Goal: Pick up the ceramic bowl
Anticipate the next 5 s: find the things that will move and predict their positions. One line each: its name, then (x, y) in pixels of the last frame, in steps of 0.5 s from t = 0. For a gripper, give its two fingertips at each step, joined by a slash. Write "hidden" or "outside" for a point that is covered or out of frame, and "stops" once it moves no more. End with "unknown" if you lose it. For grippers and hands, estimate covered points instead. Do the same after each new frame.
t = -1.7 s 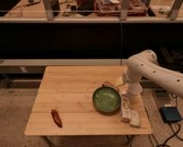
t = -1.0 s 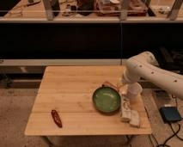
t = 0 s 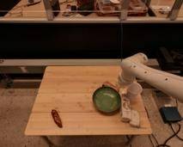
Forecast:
robot's right gripper: (124, 86)/(116, 88) (123, 87)/(115, 91) (122, 88)/(114, 91) (121, 90)/(113, 93) (120, 91)/(112, 94) (119, 92)/(111, 95) (117, 92)/(109, 95) (116, 91)/(109, 95) (117, 89)/(109, 92) (117, 90)/(109, 94) (120, 85)/(105, 92)

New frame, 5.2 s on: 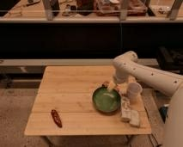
green ceramic bowl: (107, 100) (106, 100) (106, 101) (105, 101) (105, 101) (104, 102) stops
robot's right gripper: (125, 83)/(110, 91) (127, 85)/(114, 92) (122, 86)/(111, 94) (116, 89)/(108, 95) (117, 89)/(111, 94) (116, 90)/(111, 95) stops

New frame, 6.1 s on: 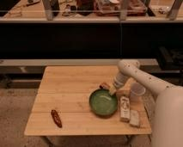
green ceramic bowl: (103, 102) (104, 102) (101, 103) (98, 103) (99, 102) (97, 103) (97, 104) (97, 104) (98, 107) (97, 109) (98, 109)
robot's right gripper: (115, 90)/(109, 95) (113, 91)/(111, 94) (109, 93)/(108, 93) (106, 94)/(106, 94) (108, 92)/(105, 94) (108, 93)/(105, 95) (107, 95)/(104, 97) (107, 94)/(104, 96) (109, 97)/(106, 99) (109, 99)/(105, 102) (108, 97)/(104, 100)

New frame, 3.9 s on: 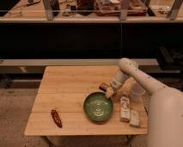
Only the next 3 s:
green ceramic bowl: (98, 107) (97, 109) (98, 109) (99, 109) (98, 109) (99, 108) (99, 102)
robot's right gripper: (109, 97)/(105, 99) (108, 99)/(104, 101) (108, 97)/(104, 100) (108, 96)/(105, 98) (108, 96)/(105, 98) (109, 95)/(106, 97) (108, 90)/(105, 92)

